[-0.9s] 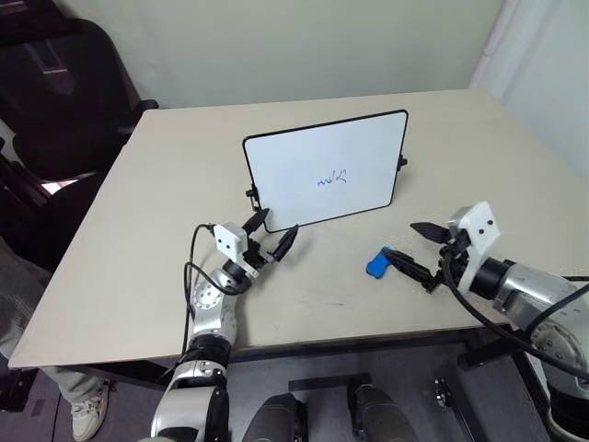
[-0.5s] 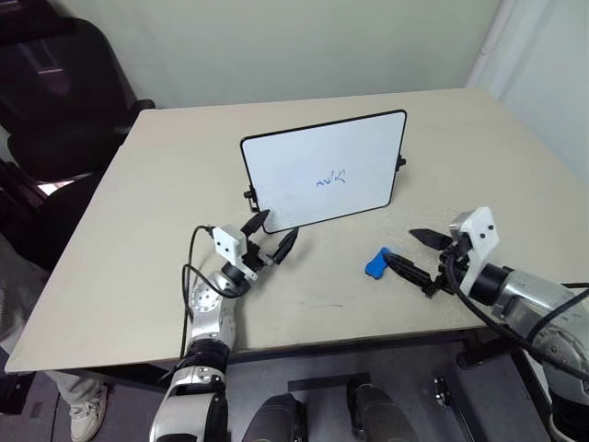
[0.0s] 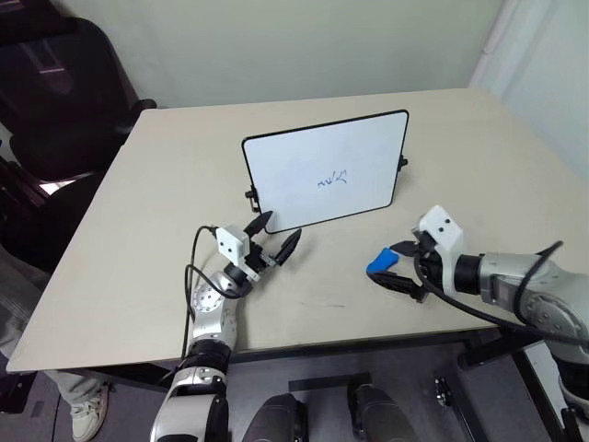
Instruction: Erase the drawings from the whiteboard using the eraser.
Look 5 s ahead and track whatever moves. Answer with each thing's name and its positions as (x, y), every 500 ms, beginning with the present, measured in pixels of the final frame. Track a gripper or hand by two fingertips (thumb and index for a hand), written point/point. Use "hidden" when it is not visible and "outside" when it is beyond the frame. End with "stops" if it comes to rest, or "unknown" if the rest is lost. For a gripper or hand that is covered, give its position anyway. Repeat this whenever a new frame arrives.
blue whiteboard eraser: (383, 262) (384, 262) (381, 264) (380, 265) (378, 267) (376, 267) (372, 256) (352, 203) (337, 167) (333, 169) (332, 188)
white and blue marker: hidden hidden hidden hidden (97, 152) (236, 159) (6, 103) hidden hidden hidden hidden
blue marker cap: hidden hidden hidden hidden (75, 154) (70, 172) (65, 184) hidden hidden hidden hidden
left gripper: (272, 211)/(301, 228) (271, 210)/(300, 227) (268, 209)/(298, 227) (267, 210)/(298, 228) (268, 211)/(299, 228) (269, 211)/(299, 228) (269, 211)/(298, 228) (269, 211)/(299, 228) (269, 211)/(299, 228) (265, 211)/(294, 228) (260, 212)/(290, 229)
right gripper: (366, 273)/(389, 247) (367, 272)/(386, 248) (372, 272)/(387, 247) (369, 278)/(387, 252) (366, 282)/(383, 255) (366, 284)/(382, 257) (361, 272)/(378, 247) (338, 216)/(360, 196) (322, 177)/(343, 161) (318, 176)/(332, 161) (321, 197)/(330, 180)
human hand on the left: outside outside outside outside (76, 150)/(87, 161) (70, 169)/(77, 176) (68, 180)/(81, 185) outside outside outside outside
human hand on the right: outside outside outside outside (100, 140)/(121, 146) (238, 153)/(251, 150) (3, 108)/(14, 93) outside outside outside outside

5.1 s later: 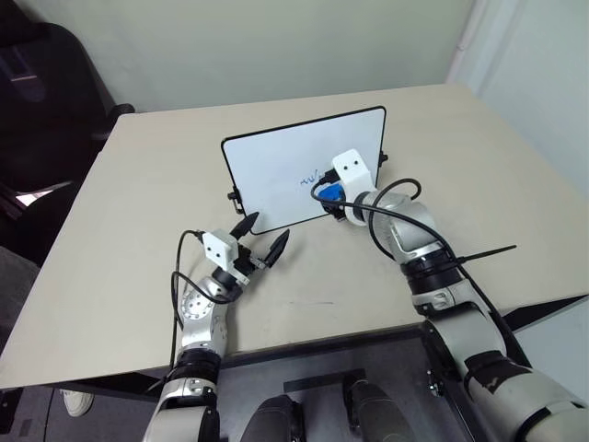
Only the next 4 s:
blue whiteboard eraser: (332, 193) (328, 171) (301, 169) (308, 194) (315, 172) (318, 164) (332, 190) (331, 146) (389, 215)
right gripper: (323, 203)/(330, 186) (316, 180)/(327, 165) (290, 179)/(301, 163) (298, 203)/(308, 187) (304, 181)/(315, 166) (307, 172)/(318, 157) (322, 198)/(332, 183) (319, 155)/(331, 140) (376, 224)/(389, 209)

